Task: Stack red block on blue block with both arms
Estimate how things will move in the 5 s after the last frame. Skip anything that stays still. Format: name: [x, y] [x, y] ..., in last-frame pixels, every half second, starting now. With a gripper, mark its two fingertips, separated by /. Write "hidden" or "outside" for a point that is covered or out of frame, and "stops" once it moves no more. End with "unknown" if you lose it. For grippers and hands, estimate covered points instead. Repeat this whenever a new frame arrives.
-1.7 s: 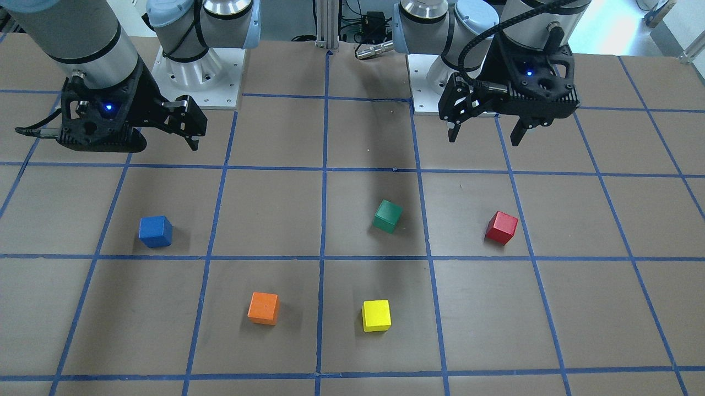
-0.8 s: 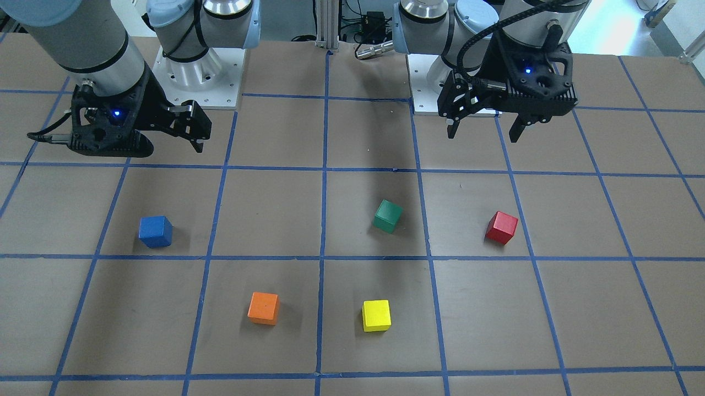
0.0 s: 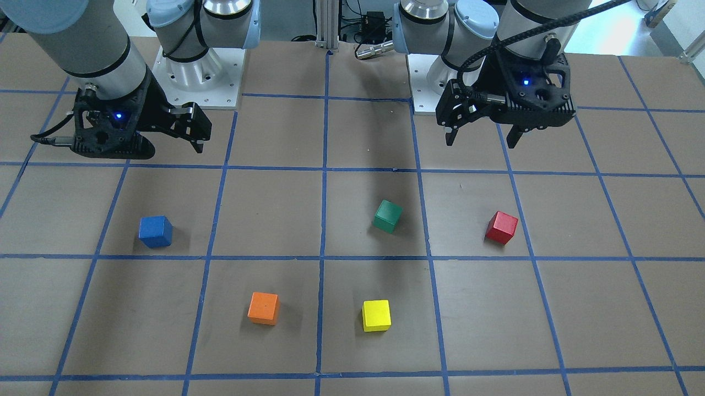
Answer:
red block: [501, 228] [501, 228] [501, 228] [501, 228] [501, 228] [500, 228] [499, 229] [480, 230] [448, 233] [416, 236] [388, 242]
robot's left gripper: [507, 145]/[450, 143] [507, 149]/[452, 145] [535, 163]/[484, 155] [537, 189]/[494, 179] [522, 214]/[485, 201] [516, 226]/[480, 213] [521, 232]/[484, 220] [513, 233]/[489, 225] [501, 228]/[479, 221] [437, 232]/[412, 228] [373, 245]/[348, 244]
robot's right gripper: [200, 149]/[145, 147] [200, 149]/[145, 147] [200, 149]/[146, 148] [201, 150]/[147, 148] [203, 152]/[150, 151] [203, 157]/[150, 156] [203, 158]/[149, 157] [198, 160]/[144, 158] [196, 164]/[141, 162] stops

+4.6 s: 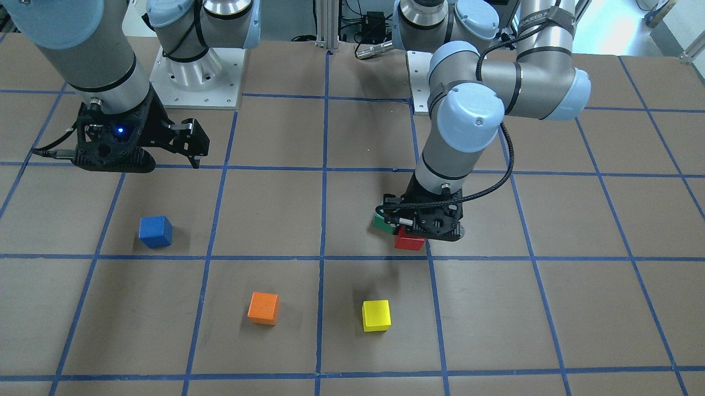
red block: [410, 236] [383, 243] [357, 250] [330, 257] stops
robot's left gripper: [423, 235]/[398, 232] [364, 246]/[339, 245] [343, 256]/[320, 256] [349, 257]/[313, 255] [400, 251]/[355, 246] [483, 215]/[433, 209] [513, 156]/[459, 150] [520, 146]/[466, 140] [536, 150]/[478, 145] stops
robot's right gripper: [196, 164]/[142, 163] [198, 169]/[145, 167] [199, 169]/[146, 168] [200, 169]/[146, 168] [204, 170]/[152, 169] [234, 202]/[184, 203] [298, 241]/[254, 243] [328, 246]/[286, 247] [342, 248]/[301, 249] [348, 250]/[309, 252] [343, 253]/[316, 254]

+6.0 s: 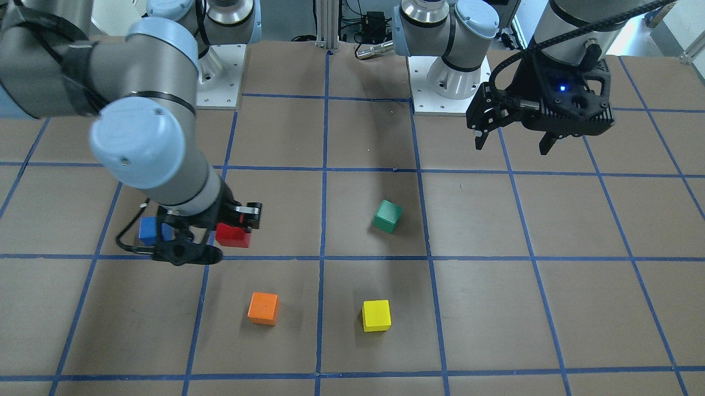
red block: [233, 232] [172, 224] [133, 218] [138, 218] [143, 218] [145, 219] stops
robot's right gripper: [251, 228]/[223, 226] [160, 213]/[132, 213] [147, 213]/[120, 215] [155, 211]/[130, 214] [158, 212]/[132, 215] [157, 216]/[132, 219] [158, 217]/[133, 220] [165, 214]/[127, 218] [149, 207]/[102, 210] [170, 186]/[118, 186] [194, 154]/[140, 154]

